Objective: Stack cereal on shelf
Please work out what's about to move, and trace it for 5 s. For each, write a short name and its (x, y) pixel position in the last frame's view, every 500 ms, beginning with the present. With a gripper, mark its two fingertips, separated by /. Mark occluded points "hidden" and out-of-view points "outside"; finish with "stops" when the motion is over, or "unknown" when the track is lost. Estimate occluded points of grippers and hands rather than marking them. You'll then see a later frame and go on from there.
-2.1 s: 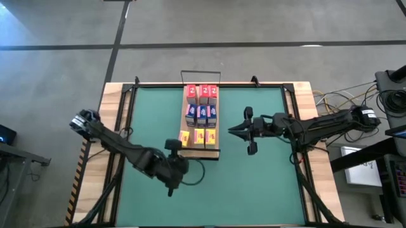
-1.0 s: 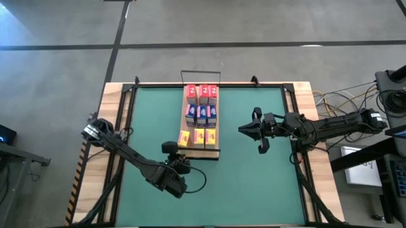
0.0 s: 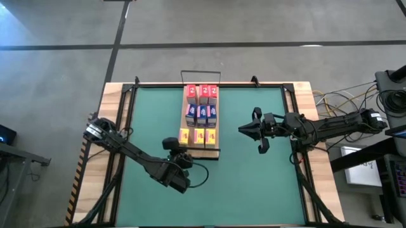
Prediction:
robot's left gripper: (186, 147)/(186, 147) (191, 158)/(191, 158) (188, 149)/(188, 149) (182, 136)/(182, 136) (185, 134)/(185, 134) (186, 132)/(186, 132) (187, 139)/(187, 139) (179, 140)/(179, 140) (168, 134)/(168, 134) (162, 133)/(162, 133) (152, 127)/(152, 127)
robot's right gripper: (238, 130)/(238, 129) (238, 130)/(238, 129) (238, 130)/(238, 129) (238, 130)/(238, 129) (238, 130)/(238, 129) (238, 130)/(238, 129) (239, 134)/(239, 134) (251, 136)/(250, 135) (255, 138)/(255, 137) (258, 133)/(258, 132) (260, 136)/(260, 135)

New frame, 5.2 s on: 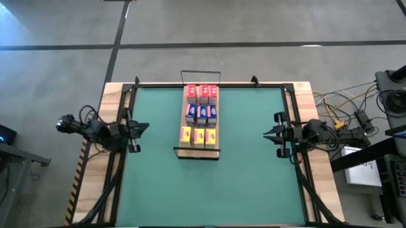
robot's left gripper: (148, 124)/(148, 124) (154, 128)/(154, 128) stops

